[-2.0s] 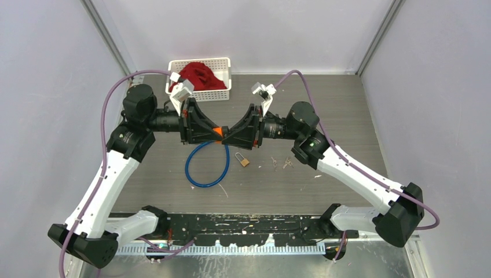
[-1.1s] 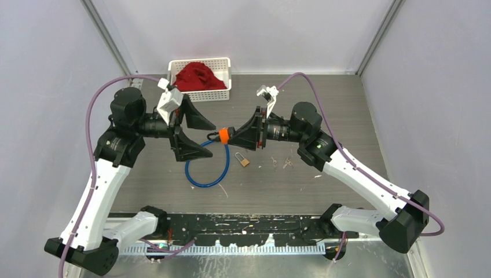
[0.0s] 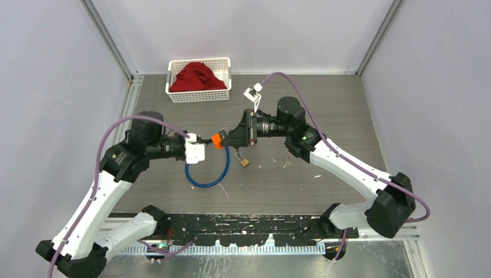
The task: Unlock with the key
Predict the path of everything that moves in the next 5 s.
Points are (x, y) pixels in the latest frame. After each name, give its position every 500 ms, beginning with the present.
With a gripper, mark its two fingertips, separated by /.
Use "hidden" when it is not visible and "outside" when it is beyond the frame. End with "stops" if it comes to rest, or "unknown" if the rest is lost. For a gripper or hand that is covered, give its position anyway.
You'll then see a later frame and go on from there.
orange padlock: (215, 141) (220, 138) (250, 134) (258, 135) stops
black-headed keys: (235, 148) (241, 144) hidden (269, 141) (269, 141) (269, 146) stops
small silver keys: (274, 163) (274, 163) (274, 163) (274, 163) (274, 163) (274, 163) (274, 163) (274, 163) (274, 164) (272, 165) (262, 164)
robot's left gripper: (208, 143)/(208, 144) (208, 135)/(208, 141) (201, 132)/(202, 158) (191, 135)/(198, 160) (191, 136)/(199, 161) (191, 138)/(199, 163) (187, 134)/(199, 157) (185, 134)/(198, 156) (185, 135)/(198, 157) (185, 136)/(198, 158) (185, 139)/(197, 162)
robot's right gripper: (221, 142)/(223, 140) (227, 139)/(229, 139) (254, 132)/(258, 133) (261, 137)/(266, 139) (261, 137)/(266, 138) (261, 138)/(276, 140) (266, 142)/(281, 141) (269, 159)/(281, 157) (271, 160)/(276, 160) (271, 161)/(271, 161) (264, 160)/(264, 160)

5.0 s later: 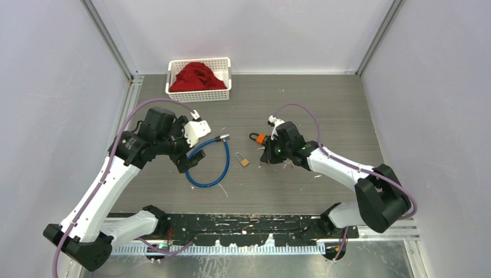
small silver keys: (261, 164) (240, 168) (230, 174) (221, 179) (219, 180) (219, 180) (213, 177) (208, 173) (212, 168) (213, 165) (213, 162)
robot's left gripper: (186, 140)/(197, 163) (202, 159)/(203, 184) (214, 168)/(213, 185) (217, 171)/(216, 180) (218, 169)/(218, 180) (218, 175)/(218, 176) (212, 173)/(212, 173) (205, 172)/(204, 173) (209, 169)/(209, 170) (213, 165)/(212, 165) (213, 162)/(212, 162)
robot's right gripper: (262, 160)/(262, 160) (239, 166)/(239, 166) (222, 176)/(222, 175) (220, 177)/(220, 177) (220, 177)/(220, 177) (220, 177)/(220, 176) (219, 173)/(223, 158) (219, 152)/(221, 149) (216, 153)/(216, 152) (217, 158)/(216, 157) (216, 160)/(215, 160)

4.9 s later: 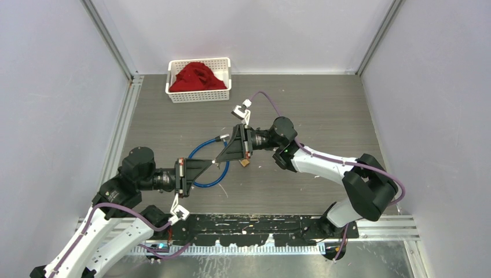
small silver keys: (213, 162) (213, 161) (214, 162) (236, 155) (258, 148) (269, 145) (270, 144) (272, 144) (274, 143) (275, 142) hidden
brass padlock: (242, 160) (242, 160) (242, 160) (242, 160) (242, 160) (239, 163) (234, 168) (229, 174) (223, 180) (218, 185) (216, 188)
robot's left gripper: (213, 162)/(213, 162) (213, 160)/(213, 160) (214, 154)/(206, 164) (210, 152)/(208, 172) (219, 156)/(213, 179) (241, 156)/(230, 172) (248, 156)/(239, 168) (246, 162)/(243, 166) (243, 160)/(240, 164) (220, 171)/(216, 177) (221, 184)/(216, 190)
robot's right gripper: (216, 160)/(215, 160) (215, 161)/(215, 161) (217, 160)/(217, 160) (225, 159)/(225, 159) (253, 147)/(253, 147) (282, 144)/(282, 144) (286, 146)/(286, 146) (287, 147)/(287, 147) (287, 146)/(287, 147) (280, 141)/(280, 141) (275, 138)/(276, 138)

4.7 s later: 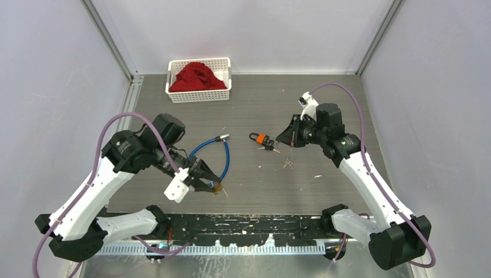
brass padlock: (216, 187) (217, 188) (218, 188) (219, 189) (220, 189) (221, 190) (222, 190) (223, 190) stops
robot's left gripper: (220, 182)/(216, 188) (220, 185)/(216, 191) (212, 172)/(209, 177) (221, 176)/(219, 180) (228, 188)/(225, 192) (232, 189)/(229, 192) (231, 191)/(228, 194) stops
robot's right gripper: (278, 139)/(278, 139) (274, 139)/(274, 139) (255, 152)/(255, 152) (245, 164)/(245, 163) (246, 167)/(246, 166) (247, 179)/(247, 179) (243, 183)/(243, 182) (242, 182)/(242, 182) (240, 184)/(240, 184) stops

